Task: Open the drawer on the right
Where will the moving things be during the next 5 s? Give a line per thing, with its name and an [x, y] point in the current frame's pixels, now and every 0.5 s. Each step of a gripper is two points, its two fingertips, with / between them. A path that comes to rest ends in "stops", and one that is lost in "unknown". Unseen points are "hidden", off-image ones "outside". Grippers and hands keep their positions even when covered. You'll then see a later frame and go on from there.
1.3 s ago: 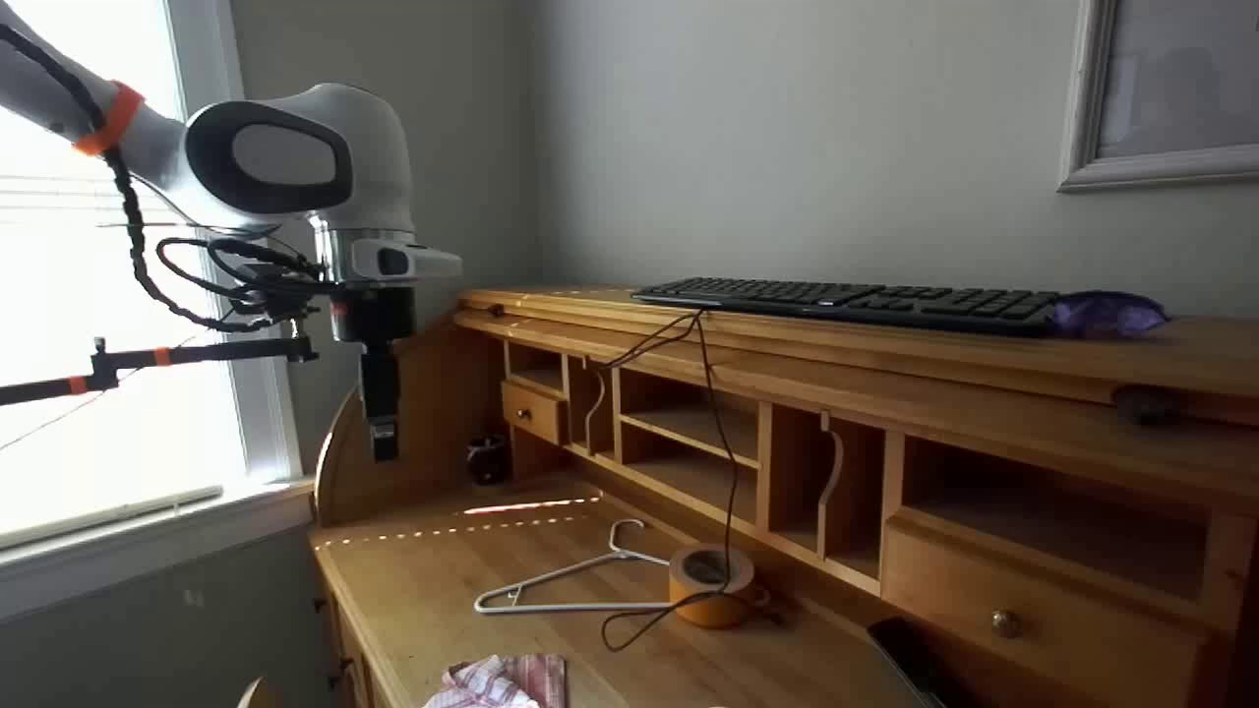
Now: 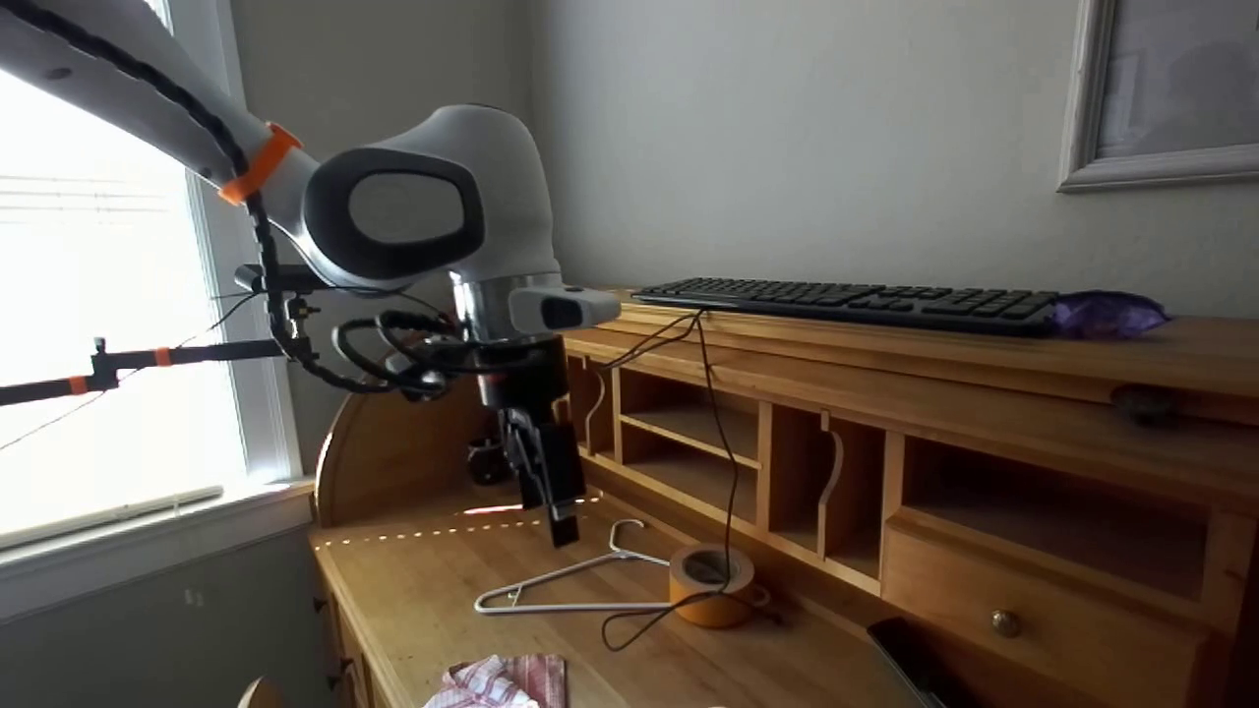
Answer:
gripper: [564, 539]/[534, 507] [614, 594]/[574, 553] [638, 579]/[590, 544] [826, 582]/[739, 563] [926, 658]/[825, 619] [955, 642]/[850, 603] [1024, 653]/[905, 606] [1077, 658]/[944, 612] [1061, 657]/[955, 618] [1031, 642]/[996, 628] [1032, 643]/[997, 629]

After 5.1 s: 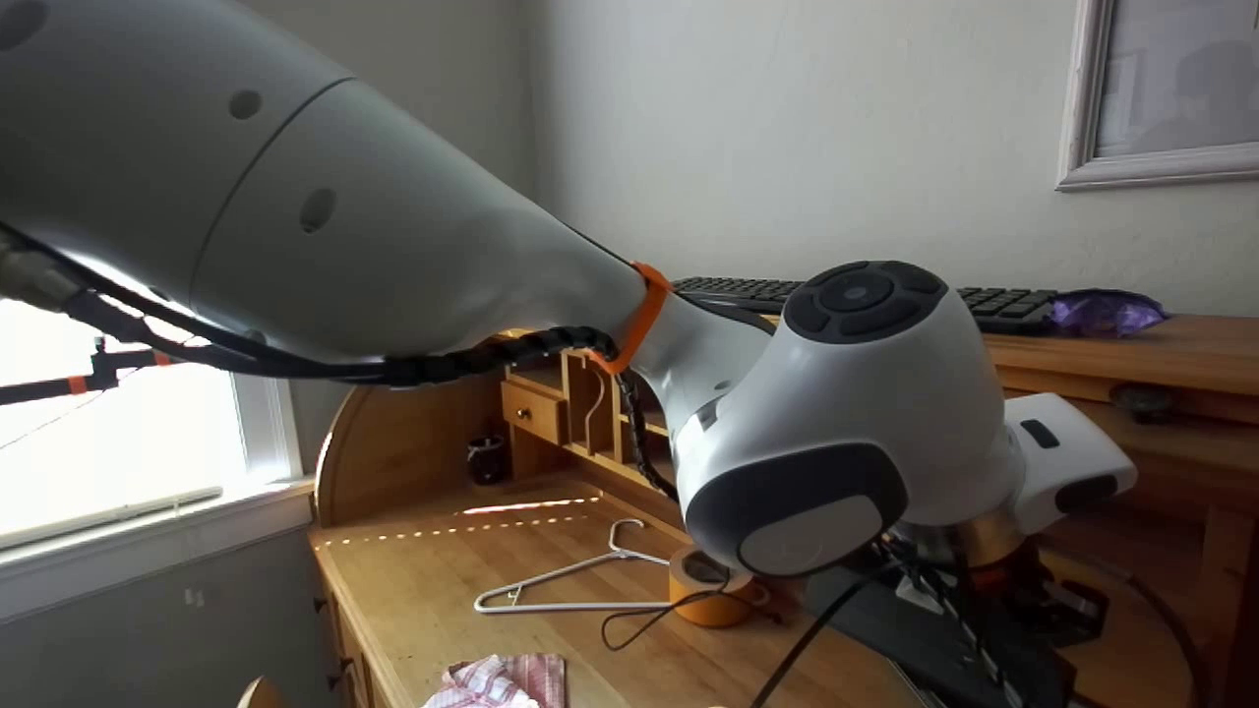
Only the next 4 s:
wide wooden drawer with metal knob: [1037, 618] [1030, 622] [1023, 626] [1017, 630] [1012, 632] stops
gripper: [1031, 644]/[996, 630] [1023, 667]/[987, 651] [1006, 697]/[969, 677] [989, 705]/[952, 685] outside/[948, 701] outside/[928, 696] outside/[919, 696] outside [851, 536]/[755, 505]

